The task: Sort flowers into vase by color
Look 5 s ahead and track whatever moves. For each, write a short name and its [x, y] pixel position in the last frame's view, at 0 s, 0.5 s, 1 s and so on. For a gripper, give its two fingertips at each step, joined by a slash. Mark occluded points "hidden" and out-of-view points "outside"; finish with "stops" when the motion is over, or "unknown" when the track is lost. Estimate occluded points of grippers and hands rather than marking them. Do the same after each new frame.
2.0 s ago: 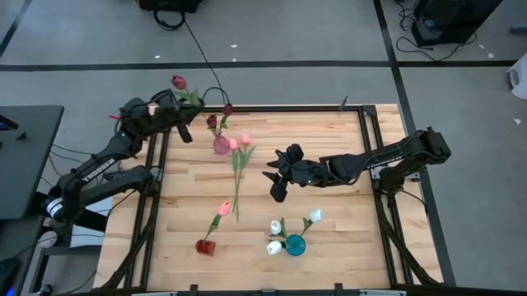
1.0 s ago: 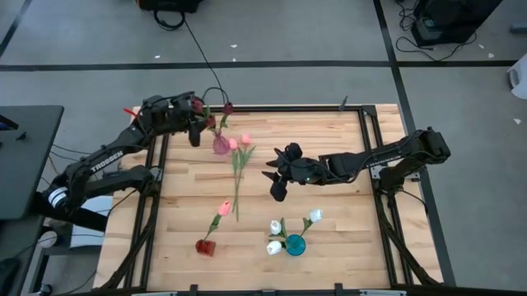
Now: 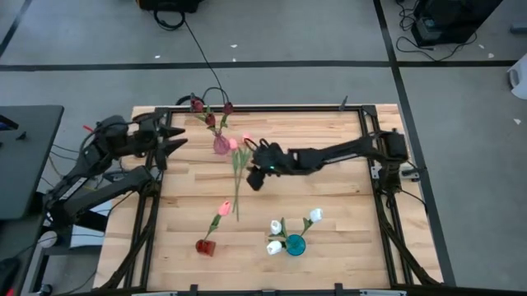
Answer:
pink tulip: [242, 164] [242, 164] [242, 164] [243, 164] [252, 164] [268, 168] [276, 164] [280, 152] [278, 146] [264, 167] [264, 167]
pink tulip: [236, 170] [236, 170] [236, 170] [236, 170] [246, 169] [251, 168] stops
robot's left gripper: [185, 131]/[187, 140] [186, 132]/[188, 140] [187, 132]/[188, 141] [187, 134]/[189, 142] [187, 134]/[189, 141] [187, 137]/[189, 145] [185, 134]/[188, 142] [186, 128]/[189, 136] [193, 127]/[196, 134] [208, 137]/[210, 145] [207, 134]/[210, 141]
robot's right gripper: [247, 171]/[251, 164] [240, 158]/[246, 153] [242, 151]/[248, 147] [246, 152]/[252, 149] [252, 153]/[253, 152] [259, 159]/[259, 159] [264, 159]/[264, 159] [268, 148]/[268, 147] [272, 141]/[272, 141] [264, 141]/[264, 141] [277, 154]/[277, 148]

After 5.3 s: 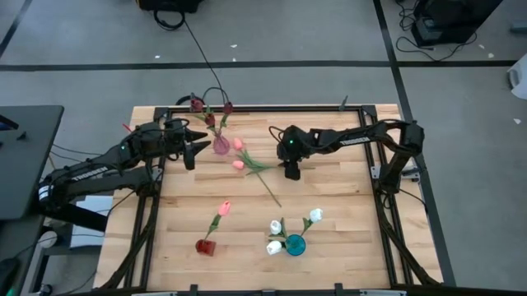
pink tulip: [264, 167] [264, 167] [262, 164] [252, 158] [237, 151] [237, 147] [237, 143] [234, 140] [229, 138] [221, 139] [196, 153]
robot's left gripper: [207, 135]/[210, 142] [206, 136]/[210, 143] [206, 137]/[209, 144] [212, 141]/[215, 149] [217, 147]/[217, 156] [212, 146]/[212, 155] [221, 144]/[222, 153] [234, 146]/[235, 156] [242, 140]/[244, 150] [243, 145]/[243, 146] [212, 169]/[212, 169]
robot's right gripper: [278, 166]/[278, 159] [280, 170]/[280, 163] [284, 168]/[284, 167] [264, 160]/[264, 160] [253, 152]/[253, 152] [266, 151]/[266, 151] [260, 151]/[260, 151] [245, 150]/[245, 150] [243, 150]/[243, 149] [245, 154]/[244, 150] [266, 159]/[261, 154]

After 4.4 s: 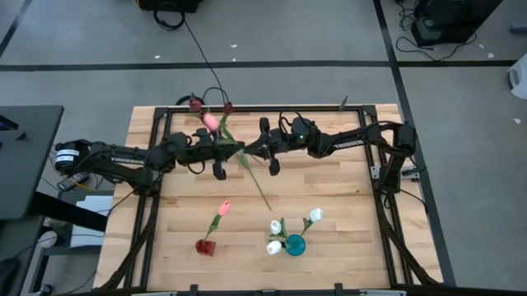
pink tulip: [226, 136] [201, 150] [191, 168] [187, 194] [187, 206] [191, 213] [199, 218] [203, 217] stops
robot's left gripper: [244, 143]/[245, 144] [218, 165]/[218, 165] [200, 186]/[199, 187] [194, 214]/[193, 215] [196, 225]/[195, 226] [202, 226]/[201, 227] [198, 227]/[192, 235] [199, 193]/[198, 199] [199, 185]/[199, 190] stops
robot's right gripper: [243, 152]/[243, 149] [264, 157]/[259, 152] [269, 159]/[266, 154] [268, 147]/[266, 142] [268, 147]/[266, 141] [268, 150]/[267, 145] [270, 156]/[269, 151] [266, 163]/[267, 157] [249, 171]/[251, 164] [249, 174]/[250, 167] [256, 170]/[256, 170]

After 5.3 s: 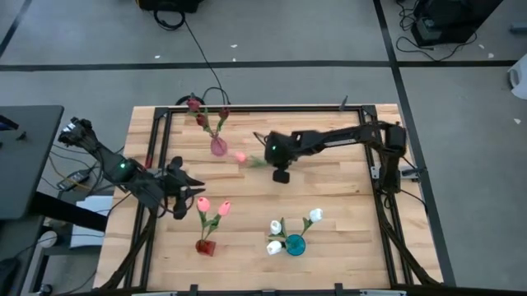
pink tulip: [263, 162] [236, 154] [221, 146] [217, 145] [216, 145] [214, 146] [198, 148] [174, 165] [174, 182] [181, 203] [192, 215]
robot's left gripper: [204, 184]/[205, 189] [206, 170]/[207, 175] [212, 160]/[213, 166] [223, 151]/[224, 157] [230, 145]/[231, 153] [235, 145]/[236, 150] [220, 149]/[220, 150] [181, 175]/[180, 176] [185, 196]/[184, 197] [189, 215]/[189, 216] [199, 223]/[196, 230]
robot's right gripper: [272, 167]/[272, 167] [255, 157]/[255, 157] [239, 151]/[239, 151] [236, 147]/[236, 147] [236, 148]/[236, 147] [236, 149]/[236, 149] [248, 155]/[246, 148] [266, 178]/[263, 172] [267, 174]/[265, 169] [265, 172]/[263, 167] [266, 167]/[264, 162]

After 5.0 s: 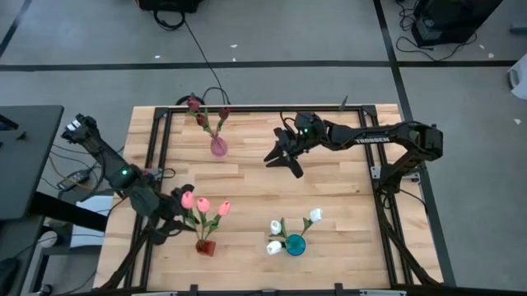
robot's left gripper: [199, 223]/[196, 230] [193, 219]/[189, 228] [197, 201]/[194, 210] [195, 184]/[194, 193] [200, 181]/[200, 189] [201, 179]/[201, 183] [203, 171]/[203, 174] [207, 169]/[207, 172] [207, 168]/[207, 170] stops
robot's right gripper: [266, 167]/[264, 162] [266, 161]/[264, 156] [276, 149]/[273, 144] [290, 143]/[287, 138] [298, 134]/[297, 129] [302, 140]/[300, 134] [306, 127]/[305, 122] [317, 119]/[315, 113] [323, 133]/[321, 127] [323, 142]/[322, 136] [326, 147]/[325, 141]

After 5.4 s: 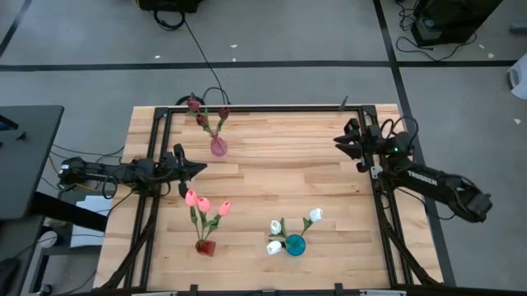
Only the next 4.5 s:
robot's right gripper: [335, 144]/[333, 139] [325, 143]/[325, 140] [318, 152]/[319, 150] [319, 171]/[319, 170] [327, 180]/[327, 179] [332, 181]/[332, 180] [333, 180]/[333, 179] [330, 181]/[330, 180] [332, 185]/[331, 184] [331, 186]/[330, 185]

